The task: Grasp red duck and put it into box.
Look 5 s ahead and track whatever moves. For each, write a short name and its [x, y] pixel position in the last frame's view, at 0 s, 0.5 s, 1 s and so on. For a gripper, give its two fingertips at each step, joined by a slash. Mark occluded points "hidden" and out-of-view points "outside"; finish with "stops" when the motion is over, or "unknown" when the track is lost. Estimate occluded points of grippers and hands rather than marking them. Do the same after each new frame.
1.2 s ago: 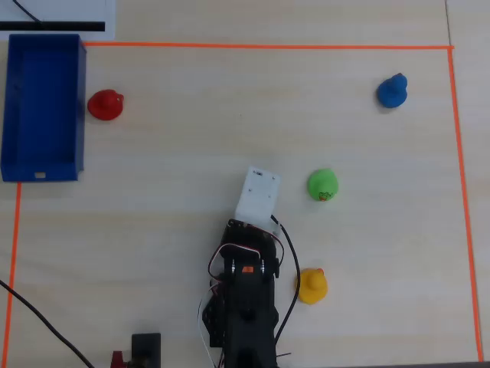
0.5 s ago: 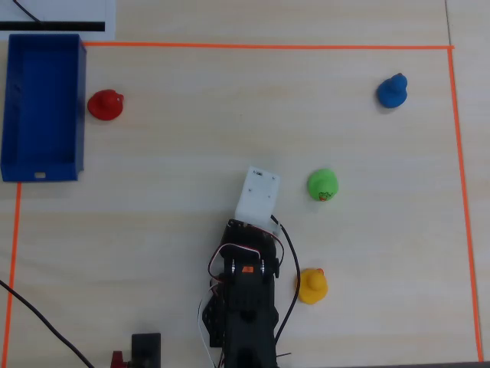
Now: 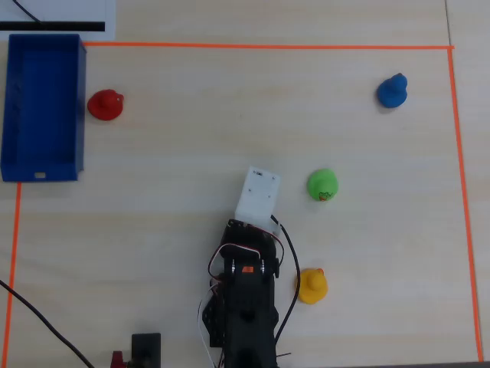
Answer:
gripper: [246, 228]/[246, 228] [246, 228]/[246, 228] [246, 228]/[246, 228] [246, 228]/[246, 228] [227, 165]/[199, 156] [172, 117]/[141, 104] [134, 118]/[102, 107] [131, 114]/[98, 103] [124, 112]/[91, 100] [120, 104]/[87, 92] [126, 104]/[97, 95]

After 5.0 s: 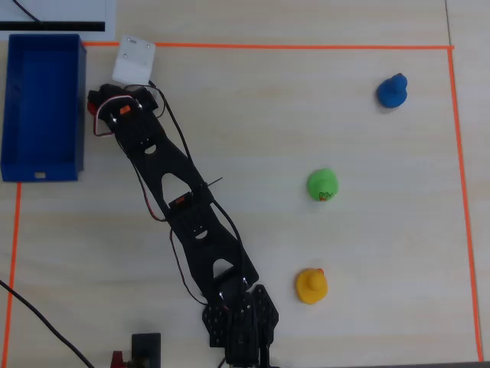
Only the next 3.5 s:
red rubber duck: [106, 105] [114, 103] [62, 90] [33, 104] [47, 114] [60, 113] stops
gripper: [126, 104]/[97, 95] [125, 101]/[119, 99] [96, 56]/[89, 51] [31, 108]/[23, 105] [53, 105]/[31, 97] [87, 102]/[86, 102] [208, 154]/[208, 154] [240, 207]/[240, 207]

